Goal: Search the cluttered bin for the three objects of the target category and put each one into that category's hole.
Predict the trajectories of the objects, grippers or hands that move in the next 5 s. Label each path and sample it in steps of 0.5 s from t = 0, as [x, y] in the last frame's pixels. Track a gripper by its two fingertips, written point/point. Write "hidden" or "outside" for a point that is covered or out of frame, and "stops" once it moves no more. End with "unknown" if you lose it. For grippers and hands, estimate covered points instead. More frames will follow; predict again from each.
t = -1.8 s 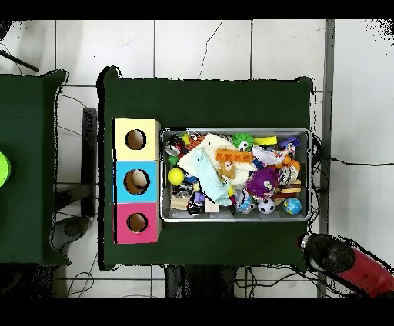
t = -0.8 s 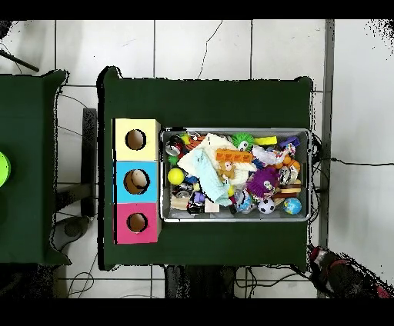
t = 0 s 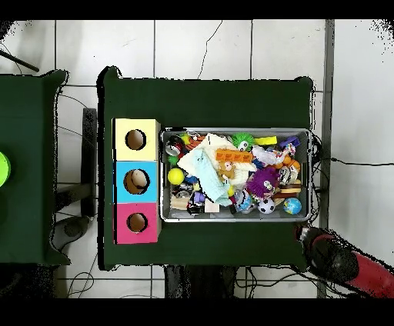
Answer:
gripper: [299, 223]/[310, 226] [296, 219]/[308, 221] [294, 219]/[305, 221] [293, 220]/[305, 222] [299, 221]/[311, 223] [304, 215]/[316, 217] [305, 202]/[318, 204] [305, 182]/[318, 184] [297, 158]/[310, 159] [286, 146]/[299, 146] [282, 146]/[295, 147]

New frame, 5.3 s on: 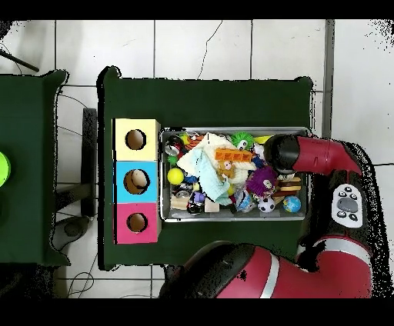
crumpled white paper wrapper: [271, 153] [268, 148] [268, 147] [269, 147] [269, 146] [273, 148] [287, 149] [300, 139] [300, 127] [287, 117] [264, 106]
gripper: [286, 152]/[298, 153] [289, 148]/[301, 150] [287, 149]/[299, 151] [287, 146]/[297, 148] [295, 146]/[295, 146] [301, 146]/[301, 146] [320, 156]/[320, 156] [337, 143]/[337, 143] [338, 126]/[338, 126] [324, 118]/[324, 118] [299, 107]/[299, 107]

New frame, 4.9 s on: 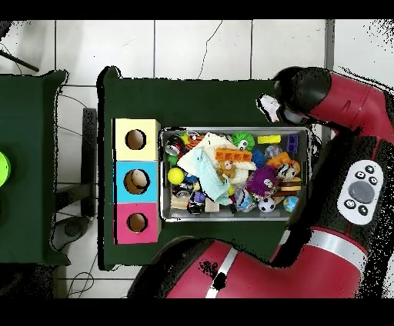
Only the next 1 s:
crumpled white paper wrapper: [269, 108] [244, 99] [225, 96]
gripper: [304, 108]/[304, 108] [277, 98]/[277, 98] [260, 94]/[260, 94]

